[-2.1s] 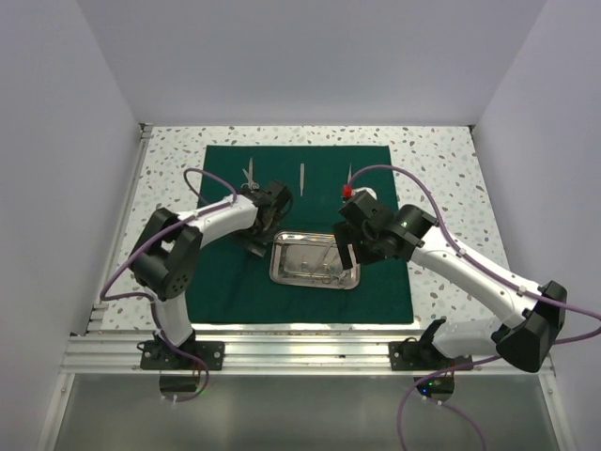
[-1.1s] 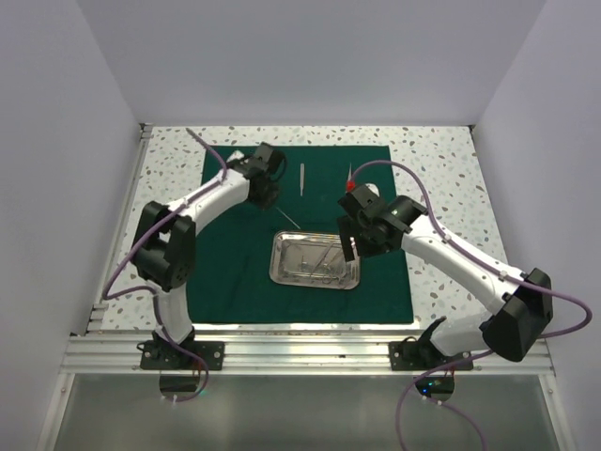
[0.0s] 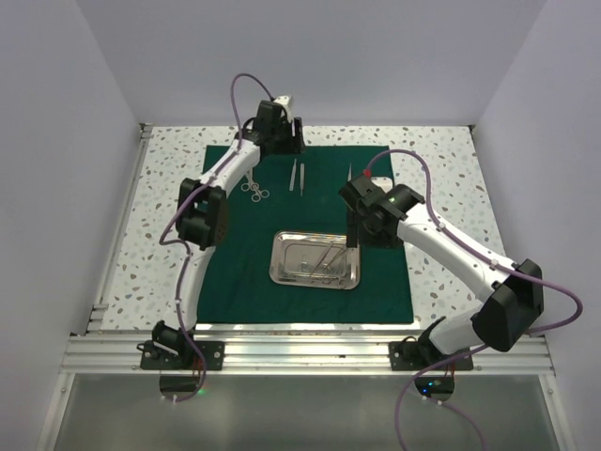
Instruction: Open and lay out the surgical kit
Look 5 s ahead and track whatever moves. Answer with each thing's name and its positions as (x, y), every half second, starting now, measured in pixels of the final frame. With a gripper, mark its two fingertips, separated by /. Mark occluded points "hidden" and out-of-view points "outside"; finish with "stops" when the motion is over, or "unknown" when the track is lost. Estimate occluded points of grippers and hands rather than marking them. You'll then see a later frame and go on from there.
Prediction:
thin steel tweezers: (321, 259) (321, 259) (321, 259) (321, 259) (321, 257) (330, 189) (341, 184) hidden hidden hidden hidden
robot's left gripper: (287, 149)/(305, 148) (323, 183)/(340, 191) (315, 244)/(329, 253) (312, 253)/(325, 261) (325, 254)/(325, 254) (334, 186)/(334, 186) (345, 183)/(355, 181) (298, 167)/(315, 166) (259, 179)/(278, 180) (249, 188)/(269, 191) (251, 190)/(270, 192)
robot's right gripper: (357, 245)/(387, 245) (361, 241)/(392, 242) (373, 250)/(405, 251) (375, 252)/(406, 253) (376, 252)/(407, 253) (377, 255)/(409, 258) (374, 259)/(404, 262) (330, 242)/(354, 247) (318, 243)/(339, 249) (327, 239)/(347, 246) (340, 242)/(355, 248)

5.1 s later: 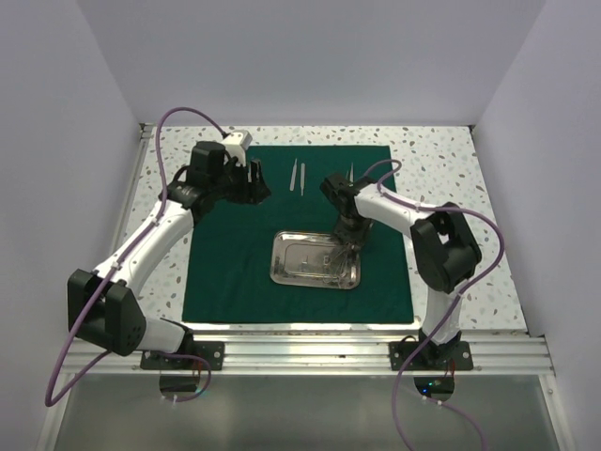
thin steel tweezers: (337, 259) (341, 261) (346, 247) (343, 189) (346, 183) stops
ring-handled steel forceps: (338, 266) (342, 268) (339, 257) (340, 256) (340, 256) (340, 256) (340, 256) (339, 256) (333, 255) (325, 252) (288, 218)
robot's left gripper: (251, 190)/(270, 193) (251, 193)/(269, 195) (251, 194)/(269, 197) (250, 192)/(269, 194) (256, 197)/(275, 199) (300, 210)/(318, 216) (326, 238)/(342, 246) (340, 237)/(354, 244) (345, 241)/(346, 241) (340, 248)/(341, 248) (298, 199)/(300, 200)
robot's right gripper: (343, 242)/(356, 248) (352, 246)/(357, 248) (354, 234)/(354, 234) (352, 179)/(352, 179) (358, 168)/(360, 169) (348, 170)/(368, 179) (392, 165)/(414, 179) (400, 190)/(423, 203) (402, 192)/(425, 205) (399, 193)/(422, 206) (393, 185)/(414, 198)

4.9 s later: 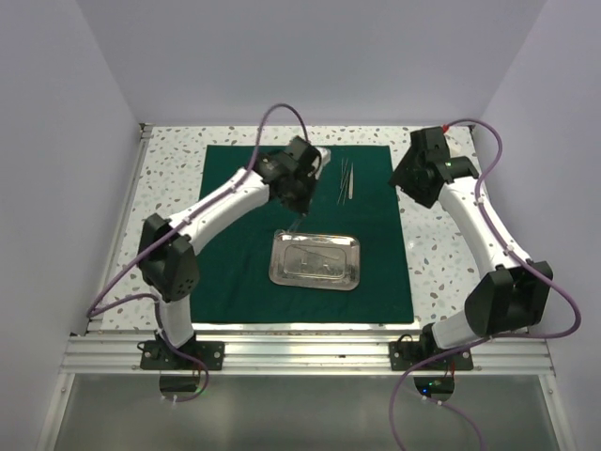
ring-handled steel forceps: (293, 224) (255, 182) (249, 185) stops
robot's left gripper: (306, 213)/(307, 213) (260, 163)/(261, 163) (242, 173)/(262, 174) (218, 162)/(243, 161) (209, 191)/(233, 190) (206, 188)/(231, 187) (206, 195)/(230, 195) (205, 196)/(228, 196) (205, 196)/(228, 195) (203, 197)/(227, 196) (200, 198)/(224, 197)
robot's right gripper: (395, 185)/(416, 199) (333, 175)/(364, 182) (313, 209)/(343, 204) (302, 246)/(328, 233) (298, 257)/(323, 243) (302, 250)/(317, 242) (305, 247)/(307, 246) (302, 248)/(302, 248) (298, 230)/(298, 230) (296, 248)/(311, 240) (293, 250)/(306, 243)

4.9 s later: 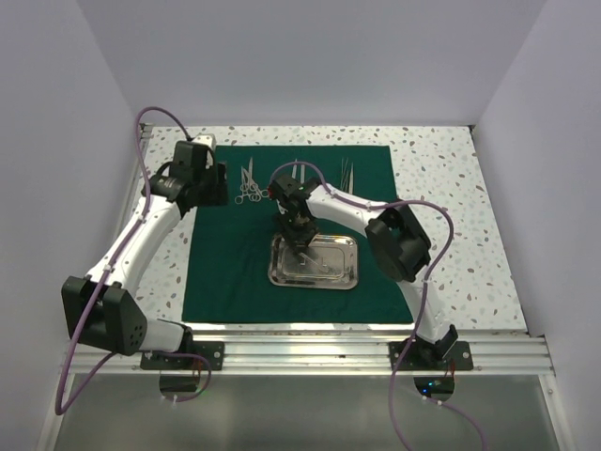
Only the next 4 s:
flat steel scalpel handle: (307, 258) (311, 259) (315, 258) (304, 228) (306, 196) (302, 173) (297, 173) stops
robot's left gripper: (200, 198)/(224, 197) (200, 200)/(224, 199) (201, 200)/(224, 200) (200, 197)/(226, 197) (197, 199)/(230, 198) (194, 198)/(228, 195) (195, 185)/(230, 180) (212, 184)/(242, 177) (210, 181)/(243, 175)
robot's right gripper: (293, 250)/(306, 243) (300, 242)/(304, 239) (303, 241)/(303, 241) (297, 217)/(297, 217) (308, 179)/(308, 179) (304, 150)/(305, 150) (299, 160)/(327, 162) (307, 178)/(341, 177) (369, 206)/(404, 211)

